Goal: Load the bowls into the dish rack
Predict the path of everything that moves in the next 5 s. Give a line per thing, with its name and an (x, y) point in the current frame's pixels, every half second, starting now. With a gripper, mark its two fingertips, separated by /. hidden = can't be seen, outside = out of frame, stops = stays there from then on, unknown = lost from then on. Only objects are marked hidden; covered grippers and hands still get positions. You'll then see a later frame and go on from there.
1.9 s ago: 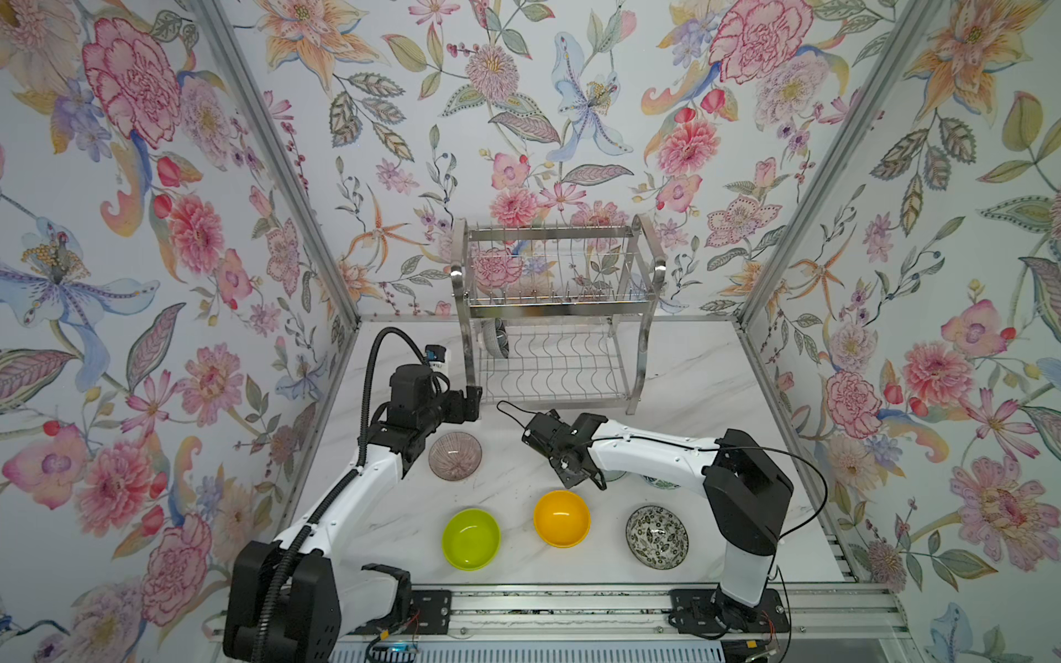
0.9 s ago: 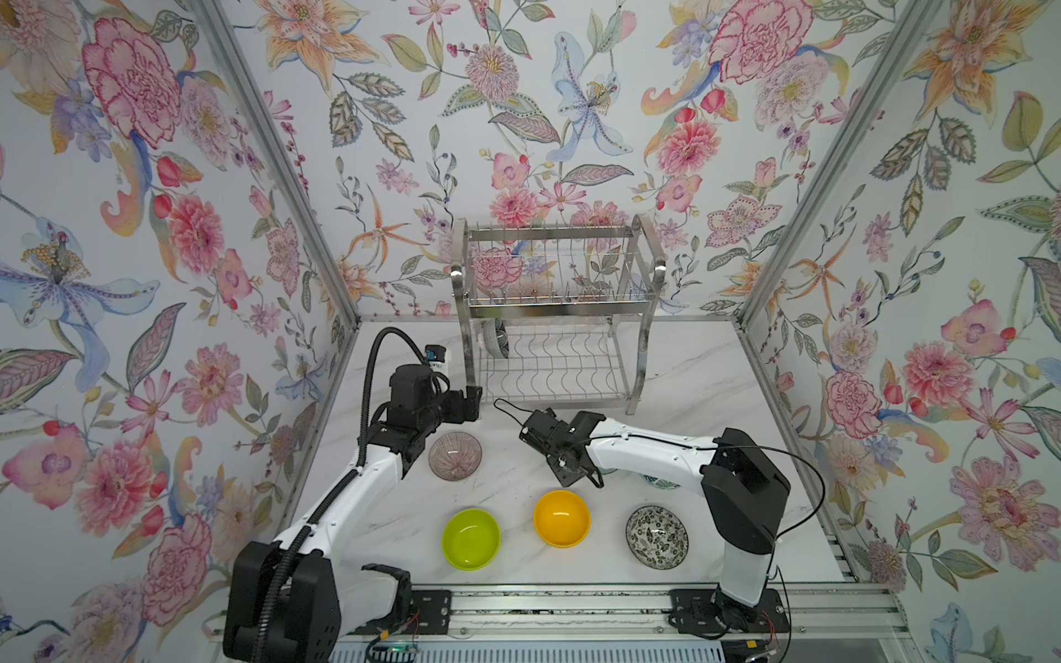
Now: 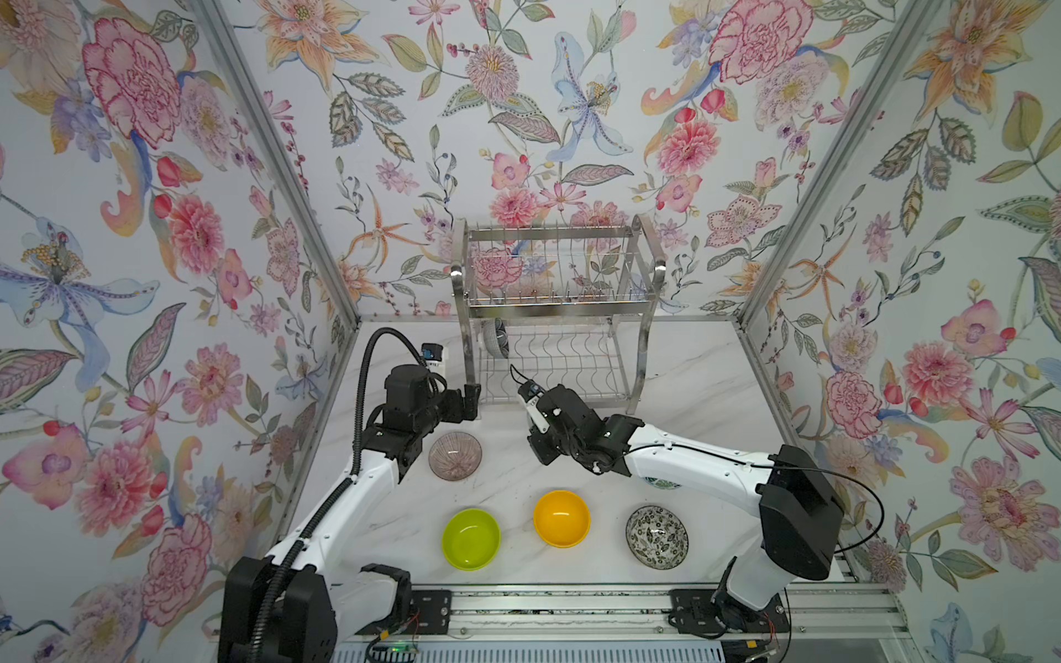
pale green bowl: (559, 424) (542, 403) (535, 371) (545, 346) (539, 340) (522, 331) (516, 330) (517, 338) stops
robot's right gripper: (532, 430)/(533, 429) (517, 405)/(517, 404) (519, 377)/(519, 377) (531, 344)/(532, 344) (525, 332)/(526, 332) (526, 320)/(526, 320) (521, 316)/(521, 316) (524, 329)/(524, 330) stops

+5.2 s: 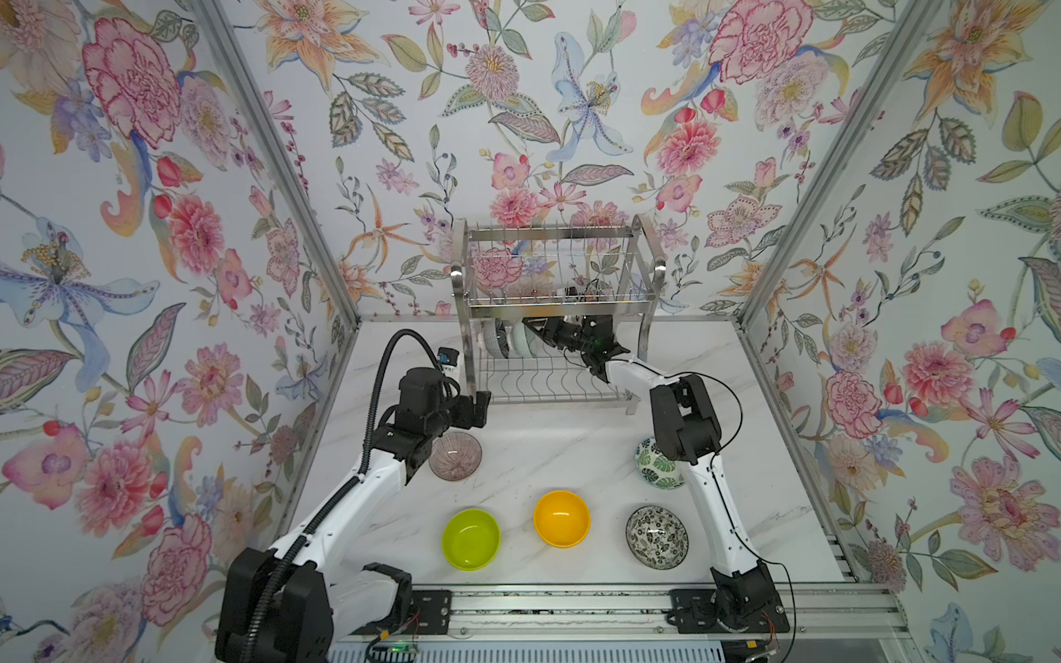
robot's left gripper: (450, 388)/(490, 395) (448, 387)/(489, 395) (446, 389)/(488, 397) (446, 389)/(488, 397) (446, 390)/(488, 398) (447, 390)/(488, 398) (452, 391)/(492, 400) (467, 392)/(505, 405) (498, 405)/(531, 427) (511, 412)/(542, 438) (520, 415)/(552, 446)
robot's right gripper: (523, 319)/(527, 324) (528, 320)/(535, 329) (529, 329)/(536, 341) (525, 341)/(532, 353) (512, 357)/(519, 368) (508, 383)/(519, 389) (525, 405)/(546, 402) (567, 407)/(594, 403) (589, 409)/(618, 411) (610, 414)/(640, 420) (628, 431)/(658, 437)

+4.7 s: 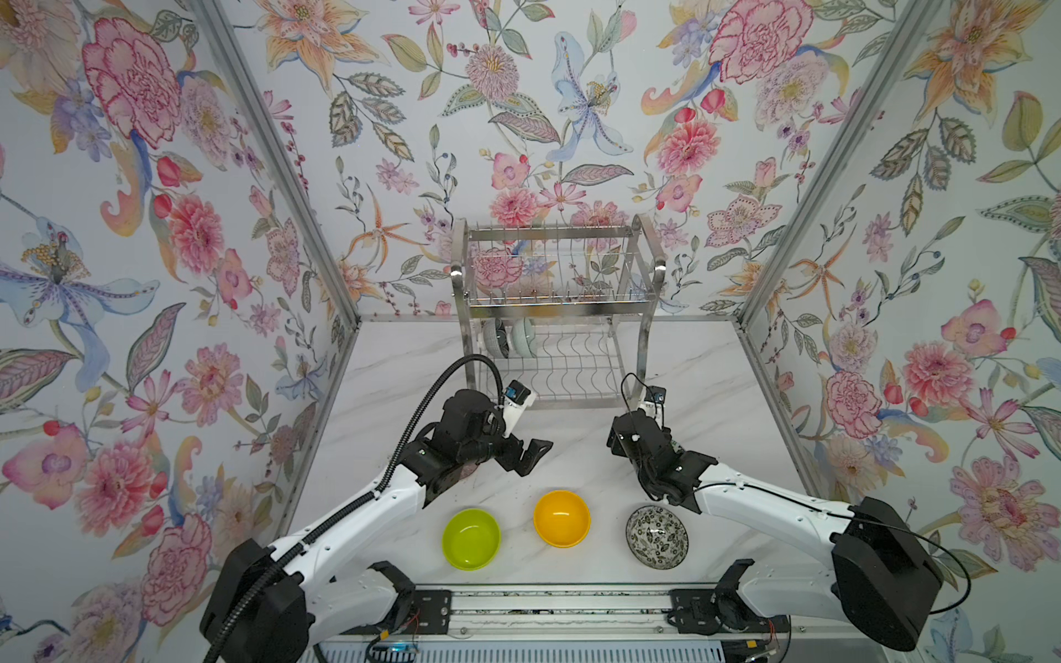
green leaf-patterned bowl: hidden (661, 462) (662, 462) (664, 462) (665, 462) (665, 462) (664, 462) (660, 461) (653, 456) (633, 448) (613, 439)
robot's left gripper: (520, 417)/(551, 445) (519, 422)/(550, 454) (520, 420)/(551, 454) (510, 414)/(543, 444) (506, 414)/(539, 443) (501, 413)/(535, 441) (498, 413)/(533, 440) (495, 409)/(530, 437) (491, 410)/(527, 437) (487, 408)/(524, 434) (482, 407)/(520, 432)
robot's right gripper: (617, 420)/(646, 426) (632, 433)/(661, 440) (628, 451)/(654, 456) (631, 464)/(654, 464) (629, 466)/(644, 464) (635, 468)/(646, 465) (636, 469)/(641, 467) (635, 467)/(637, 467) (629, 462)/(630, 462) (618, 456)/(619, 456) (592, 448)/(593, 448)

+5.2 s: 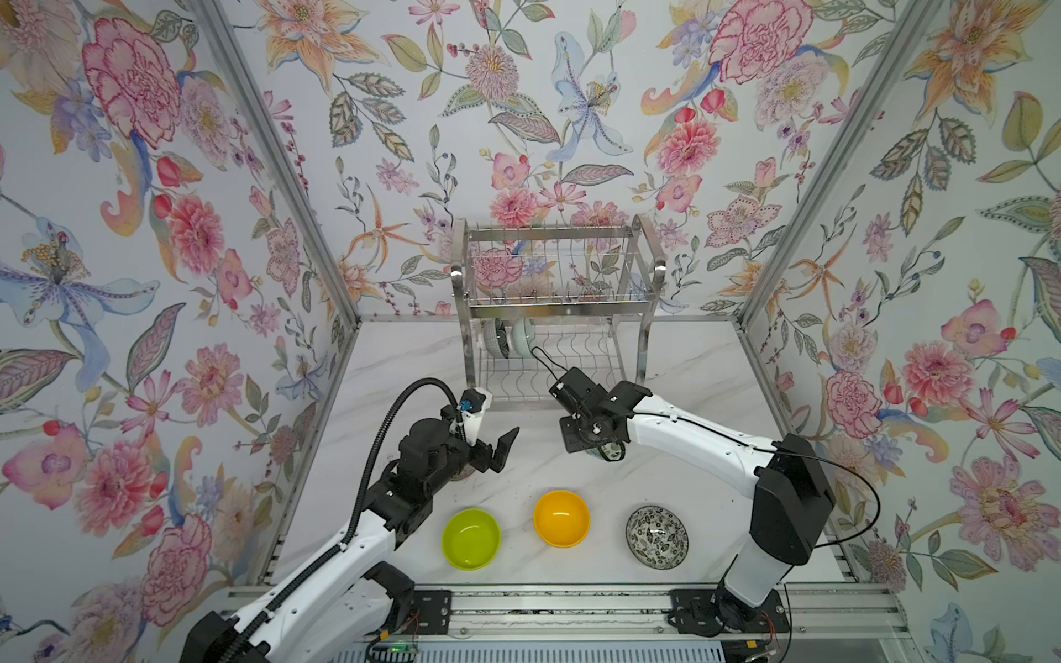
green leaf-patterned bowl: (605, 436) (587, 418) (562, 398) (540, 378) (530, 370) (530, 358) (532, 353) (537, 344) (540, 339) (546, 335) (548, 330)
robot's right gripper: (578, 436)/(579, 436) (560, 421)/(561, 421) (548, 400)/(549, 400) (536, 375)/(537, 375) (534, 364)/(534, 364) (534, 352)/(534, 352) (534, 350)/(535, 350) (538, 339)/(538, 339) (543, 337)/(543, 337) (548, 332)/(549, 333) (550, 324)/(551, 324)

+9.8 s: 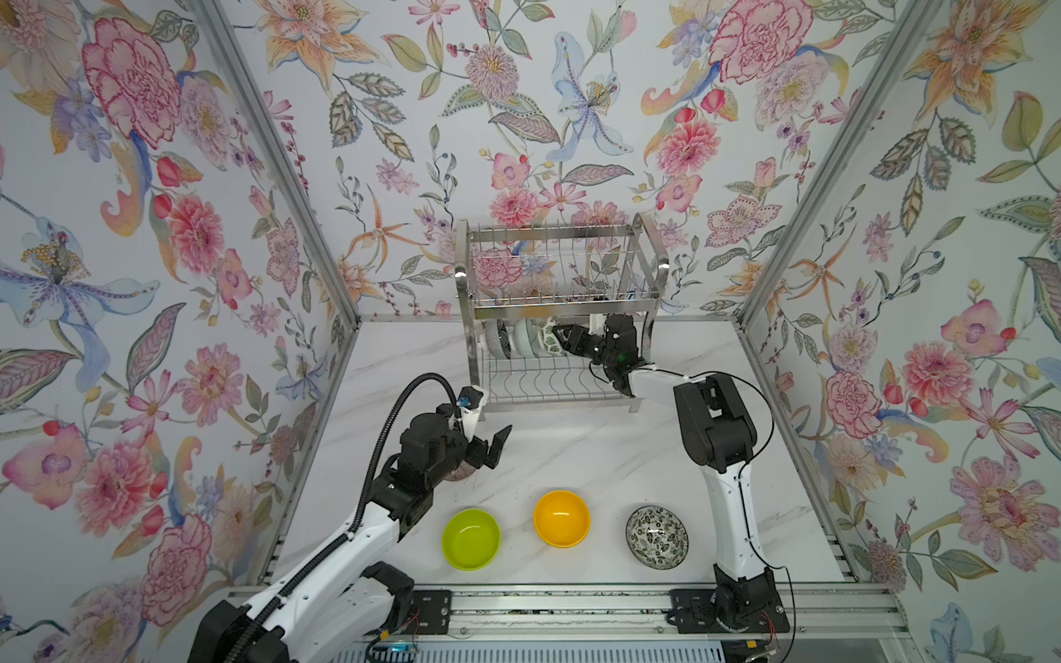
robot's right gripper: (553, 328)/(563, 331) (550, 336)/(565, 339) (546, 347)/(565, 350) (544, 354)/(564, 355) (543, 370)/(564, 369) (548, 395)/(572, 391) (564, 419)/(592, 414) (582, 429)/(612, 425) (601, 446)/(633, 450) (613, 486)/(646, 494) (613, 507)/(646, 517)

